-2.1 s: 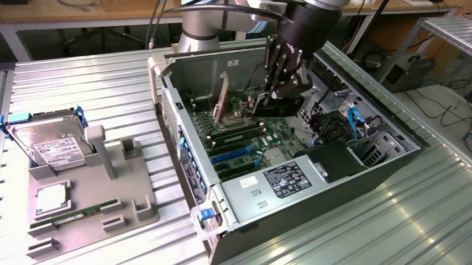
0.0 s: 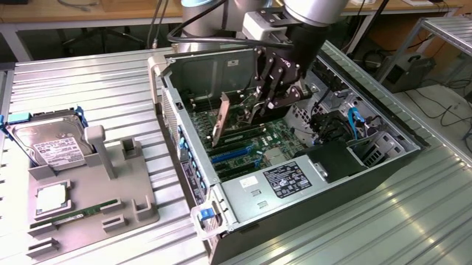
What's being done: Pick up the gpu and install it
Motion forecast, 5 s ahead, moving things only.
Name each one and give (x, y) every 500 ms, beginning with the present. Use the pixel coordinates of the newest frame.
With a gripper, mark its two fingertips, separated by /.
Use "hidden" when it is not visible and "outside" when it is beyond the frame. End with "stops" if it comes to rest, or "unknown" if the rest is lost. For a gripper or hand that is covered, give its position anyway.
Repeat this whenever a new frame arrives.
graphics card with metal bracket: (252, 116) (251, 117) (249, 119) (246, 122) (243, 124) (240, 126) (238, 130) (236, 133) (235, 137) (233, 141) (233, 144)
gripper: (260, 106)/(265, 113) (259, 109)/(263, 115) (257, 112)/(261, 118) (254, 115)/(258, 121) (249, 116)/(253, 122) (245, 118)/(249, 124) (242, 120)/(246, 127) (240, 123)/(243, 129) (239, 126)/(243, 133) (238, 134)/(241, 140) (237, 137)/(240, 143)

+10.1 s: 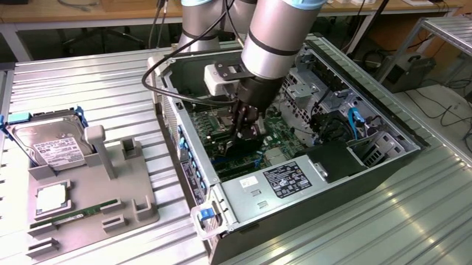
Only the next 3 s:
gripper: (234, 133)/(238, 142) (233, 136)/(233, 136) (232, 138)/(232, 138) (232, 139)/(232, 140) (231, 141)/(231, 141) (232, 138)/(232, 138) (233, 133)/(233, 134)

